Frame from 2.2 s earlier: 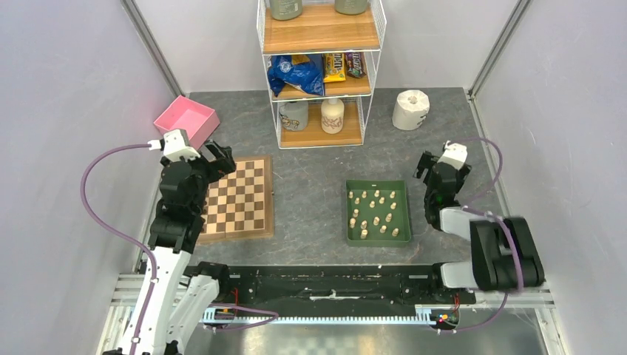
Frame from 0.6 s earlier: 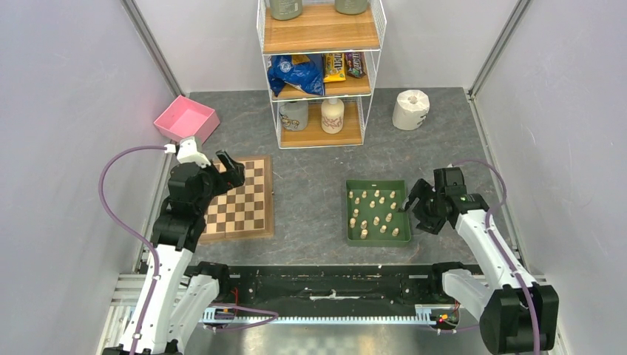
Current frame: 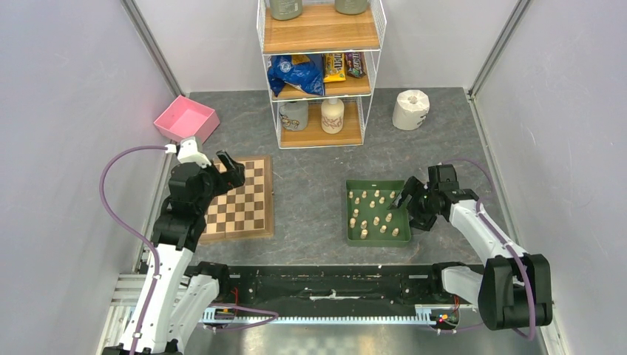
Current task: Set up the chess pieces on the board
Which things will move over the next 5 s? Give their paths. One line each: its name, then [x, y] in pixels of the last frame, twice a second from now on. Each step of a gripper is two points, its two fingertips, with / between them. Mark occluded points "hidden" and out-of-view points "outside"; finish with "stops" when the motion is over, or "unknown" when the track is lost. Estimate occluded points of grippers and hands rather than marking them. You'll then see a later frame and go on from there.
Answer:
green tray: [377, 213] [369, 210] [353, 205] [340, 201] [332, 199] stops
white chess pawn: [363, 194] [356, 191] [341, 187] [330, 183] [324, 181] stops
white chess pawn: [357, 200] [348, 198] [334, 193] [322, 189] [316, 186] stops
white chess pawn: [351, 195] [342, 192] [328, 187] [316, 183] [310, 181] stops
robot's left gripper: [216, 173]/[242, 165] [217, 174]/[242, 165] [218, 175]/[244, 166] [222, 177]/[247, 168] [232, 175]/[256, 168] [238, 171]/[261, 163] [245, 142]/[267, 134] [247, 146]/[268, 138] [250, 154]/[270, 146] [250, 160]/[269, 153] [245, 152]/[267, 144]
robot's right gripper: [388, 208]/[407, 223] [379, 204]/[397, 219] [362, 196]/[381, 210] [349, 194]/[367, 208] [339, 191]/[358, 205] [348, 175]/[370, 187] [365, 166]/[389, 177] [377, 161]/[399, 173] stops

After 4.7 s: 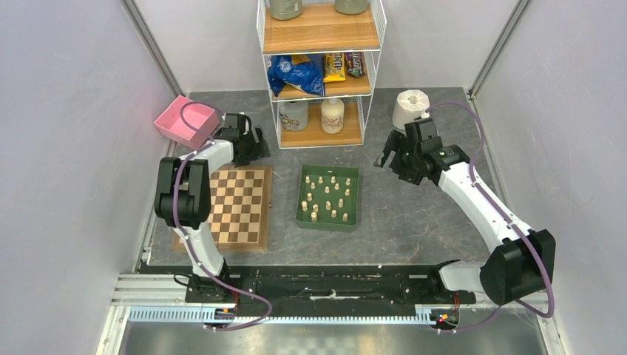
robot's left gripper: [250, 162]/[269, 154] [247, 152]/[270, 145] [298, 172]/[317, 173] [317, 170]/[329, 171] [318, 177]/[328, 178] [320, 175]/[329, 176] [320, 177]/[328, 178] [320, 178]/[325, 178] [322, 178]/[323, 178] [315, 161]/[316, 162] [260, 168]/[261, 168]

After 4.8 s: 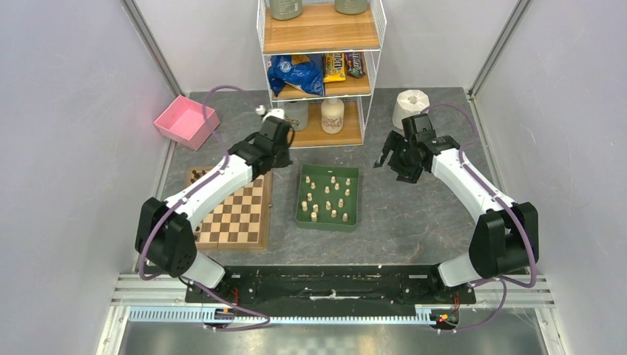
robot's left gripper: [284, 158]/[285, 158] [253, 169]/[254, 169] [249, 176]/[250, 176] [249, 173]/[249, 173] [249, 171]/[250, 171] [249, 171]/[250, 171] [249, 171]/[250, 171] [249, 171]/[250, 171] [247, 174]/[252, 173] [236, 167]/[259, 162] [286, 159]/[304, 159]

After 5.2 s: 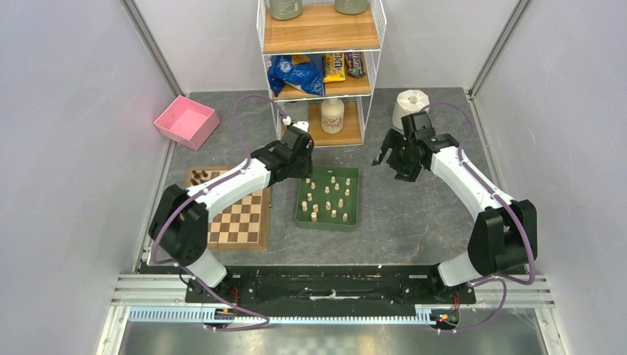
robot's left gripper: [301, 170]/[311, 171] [315, 175]/[322, 176] [311, 181]/[318, 182] [311, 182]/[317, 183] [312, 181]/[318, 182] [312, 184]/[316, 184] [315, 181]/[315, 181] [290, 162]/[290, 162] [262, 175]/[262, 175] [255, 188]/[255, 188] [249, 189]/[249, 189]
robot's right gripper: [373, 164]/[395, 176] [373, 164]/[395, 176] [373, 164]/[395, 176] [373, 164]/[395, 176] [373, 164]/[395, 176] [373, 164]/[395, 176] [373, 164]/[395, 176] [367, 164]/[387, 177] [346, 157]/[358, 168] [339, 187]/[342, 178] [336, 181]/[344, 172]

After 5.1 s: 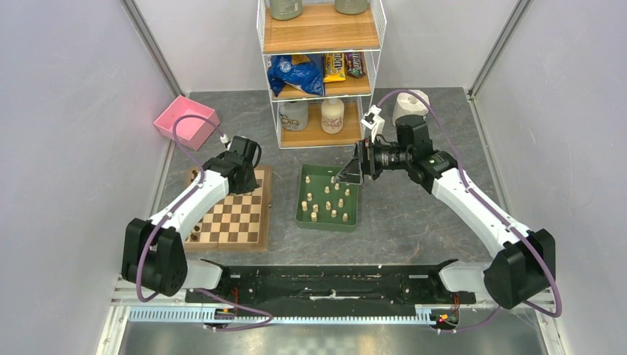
robot's left gripper: [248, 189]/[248, 189] [248, 185]/[248, 185] [248, 183]/[248, 183] [249, 181]/[249, 181] [246, 182]/[251, 181] [234, 176]/[256, 170] [283, 165]/[303, 166] [308, 174]/[316, 176] [308, 171]/[316, 173] [305, 174]/[312, 176] [304, 175]/[310, 176]
robot's right gripper: [335, 179]/[345, 172] [336, 175]/[349, 170] [337, 175]/[351, 171] [337, 175]/[351, 170] [337, 175]/[351, 170] [336, 174]/[350, 169] [348, 160]/[369, 160] [374, 151]/[397, 158] stops

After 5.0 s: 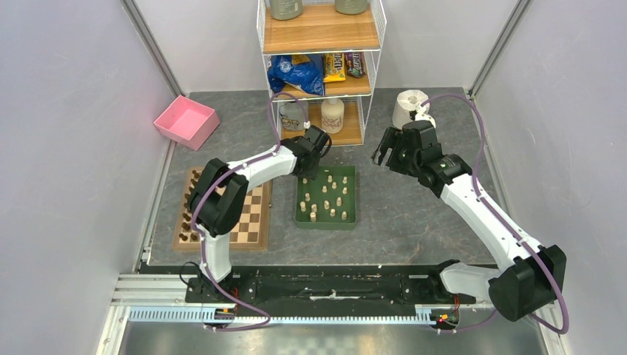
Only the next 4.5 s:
white chess pawn: [305, 179] [305, 180] [305, 180] hidden hidden hidden hidden [249, 193] stops
robot's left gripper: [304, 175]/[310, 177] [304, 178]/[309, 179] [306, 175]/[307, 175] [270, 163]/[272, 163] [247, 190]/[249, 190] [247, 190]/[248, 190] [247, 191]/[248, 190] [247, 189]/[248, 188] [246, 189]/[248, 188] [239, 188]/[251, 185]

